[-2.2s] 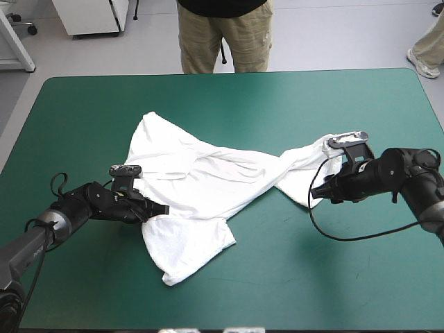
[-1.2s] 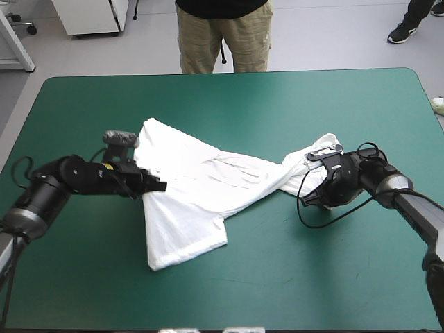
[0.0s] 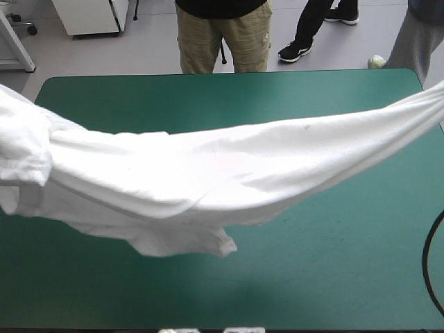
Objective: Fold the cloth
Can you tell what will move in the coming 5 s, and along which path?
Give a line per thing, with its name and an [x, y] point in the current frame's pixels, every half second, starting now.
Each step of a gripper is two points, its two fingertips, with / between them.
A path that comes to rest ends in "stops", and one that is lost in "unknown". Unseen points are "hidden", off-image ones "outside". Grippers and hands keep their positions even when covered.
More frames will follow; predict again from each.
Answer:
white T-shirt: [194, 169] [187, 200] [210, 180] stops
left gripper: outside [62, 70]/[60, 76] [141, 95]/[140, 99] [154, 94]/[152, 103] [150, 76]/[144, 98] [127, 113]/[119, 137] [153, 225]/[142, 252] [167, 236]/[157, 256] [177, 245]/[168, 257] [175, 249]/[172, 254] [175, 250]/[172, 253]
right gripper: outside [356, 123]/[358, 129] [324, 116]/[326, 121] [331, 106]/[335, 121] [346, 96]/[351, 116] [363, 91]/[369, 116] [375, 114]/[376, 145] [376, 114]/[377, 145] [372, 115]/[373, 145] [353, 121]/[358, 146] [337, 121]/[341, 139]

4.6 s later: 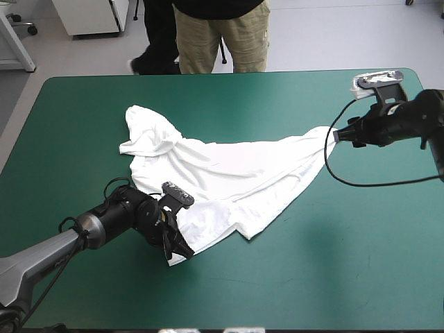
white T-shirt: [213, 182] [213, 182] [213, 182] [220, 177] [239, 159] [134, 146] [189, 177] [227, 191] [234, 181] stops
left gripper: [175, 250]/[172, 253] [175, 250]/[172, 253] [175, 250]/[172, 253] [165, 221]/[162, 225] [125, 105]/[122, 111] outside outside [147, 82]/[146, 86] [156, 77]/[154, 85] [135, 72]/[130, 92] [109, 120]/[104, 145]
right gripper: [350, 121]/[357, 146] [336, 121]/[340, 139] [330, 124]/[333, 137] [336, 128]/[337, 132] [347, 103]/[349, 108] [383, 80]/[384, 87] [360, 95]/[362, 101] [339, 102]/[340, 107] [325, 86]/[327, 93] [331, 48]/[335, 68] [346, 48]/[352, 70]

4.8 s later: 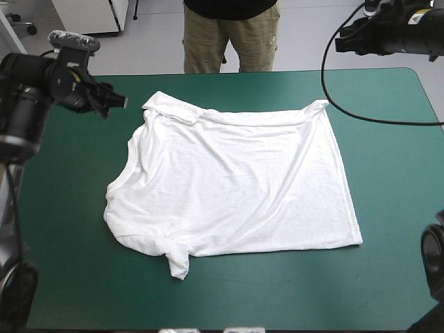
white T-shirt: [234, 182] [234, 182] [234, 182] [233, 181] [189, 180] [145, 178] [131, 177] stops
left gripper: [109, 86]/[103, 110] [109, 177]/[106, 203] [113, 201]/[112, 223] [114, 196]/[114, 204] [65, 167]/[65, 171] [21, 137]/[20, 144] [23, 120]/[19, 135] [75, 166]/[67, 182] [130, 215]/[117, 231] [186, 264]/[167, 281] [179, 264]/[175, 268]
right gripper: [343, 31]/[348, 51] [353, 76]/[359, 103] [351, 89]/[358, 119] [349, 89]/[356, 119] [349, 88]/[355, 118] [346, 88]/[352, 117] [338, 93]/[345, 117] [338, 95]/[346, 119] [339, 97]/[348, 122] [339, 99]/[349, 124] [336, 99]/[345, 124]

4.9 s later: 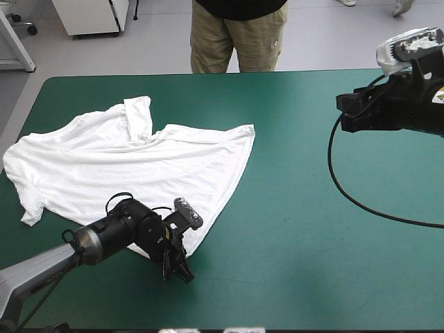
white T-shirt: [130, 177] [130, 177] [130, 177] [130, 177] [130, 177] [132, 178] [147, 164] [224, 134] [269, 121] [217, 137] [219, 58]
left gripper: [180, 264]/[175, 268] [178, 264]/[176, 267] [178, 264]/[176, 267] [178, 264]/[176, 267] [178, 264]/[176, 267] [183, 264]/[180, 266] [186, 215]/[183, 219] outside outside outside outside
right gripper: [339, 99]/[349, 124] [317, 99]/[323, 123] [266, 123]/[275, 139] [255, 130]/[259, 139] [249, 134]/[251, 138] [252, 131]/[254, 134] [263, 102]/[265, 106] outside outside [345, 0]/[349, 3] outside

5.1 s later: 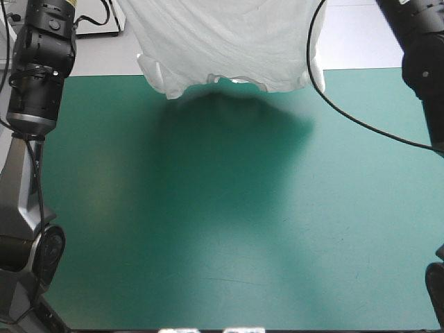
white T-shirt: [225, 31] [232, 79] [228, 113] [227, 144] [229, 165] [231, 177] [232, 184] stops
left gripper: outside [128, 53]/[128, 57] [143, 132]/[142, 136] [132, 190]/[130, 194] [127, 226]/[125, 230] [132, 244]/[130, 248] [143, 233]/[138, 251] [147, 173]/[144, 196] [157, 142]/[155, 161] [157, 145]/[156, 153] [155, 148]/[155, 152]
right gripper: outside [310, 57]/[312, 61] [316, 135]/[317, 139] [325, 198]/[326, 202] [336, 242]/[337, 247] [339, 260]/[340, 264] [335, 247]/[342, 263] [332, 212]/[341, 235] [330, 201]/[338, 223] [329, 191]/[336, 213] [312, 144]/[317, 165]

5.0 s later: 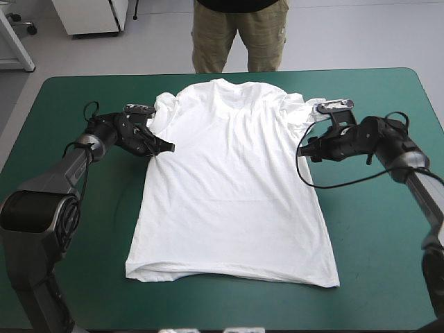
white T-shirt: [232, 185] [232, 185] [232, 185] [231, 172] [230, 149] [228, 134] [227, 133] [225, 64] [215, 90] [234, 145] [232, 178]
left gripper: [155, 148]/[155, 152] [155, 148]/[155, 152] [155, 148]/[155, 152] [141, 128]/[141, 133] [118, 94]/[117, 100] [104, 67]/[103, 74] [105, 50]/[104, 56] [97, 3]/[97, 9] [109, 61]/[111, 64] [137, 158]/[139, 162] [139, 219]/[139, 223]
right gripper: [311, 140]/[316, 160] [295, 137]/[299, 154] [293, 141]/[295, 150] [308, 129]/[310, 133] [331, 103]/[332, 109] [345, 82]/[346, 88] [347, 66]/[348, 72] [343, 16]/[345, 22] [324, 65]/[326, 69] [335, 153]/[336, 157] [323, 220]/[324, 224]

